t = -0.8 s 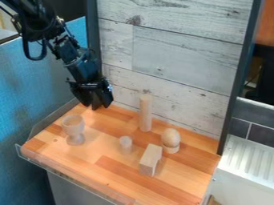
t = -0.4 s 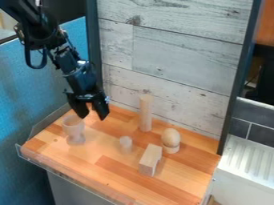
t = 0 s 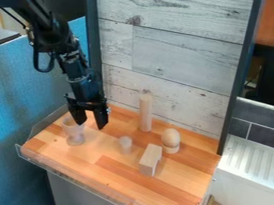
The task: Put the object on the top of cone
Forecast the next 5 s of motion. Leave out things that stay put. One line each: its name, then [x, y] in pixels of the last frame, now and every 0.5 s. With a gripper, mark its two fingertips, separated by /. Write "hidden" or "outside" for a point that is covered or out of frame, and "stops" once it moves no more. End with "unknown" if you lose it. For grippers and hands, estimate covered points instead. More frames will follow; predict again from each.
wooden egg cup: [74, 129] [74, 129] [74, 129] [74, 130] [79, 129] [89, 126] [104, 125] [111, 125] [119, 125] [123, 126] [124, 128]
black robot gripper: [80, 125]/[101, 129] [81, 122]/[101, 128] [78, 121]/[99, 128] [75, 125]/[94, 132] [78, 126]/[92, 132] [89, 122]/[96, 127] [105, 122]/[110, 127] [112, 122]/[117, 128] [120, 122]/[125, 128] [124, 124]/[129, 130] [125, 127]/[130, 132]

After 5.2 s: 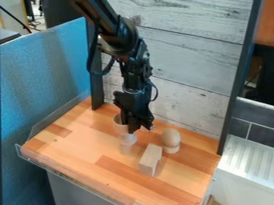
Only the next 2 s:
wooden egg cup: [125, 129] [125, 130] [125, 128] [121, 130] [118, 132]
short wooden cylinder: [125, 145] [125, 145] [125, 145] [123, 148] [120, 151]
black robot gripper: [126, 128]/[131, 134] [126, 129]/[131, 135] [125, 126]/[130, 132] [122, 128]/[127, 134] [119, 130]/[124, 136]

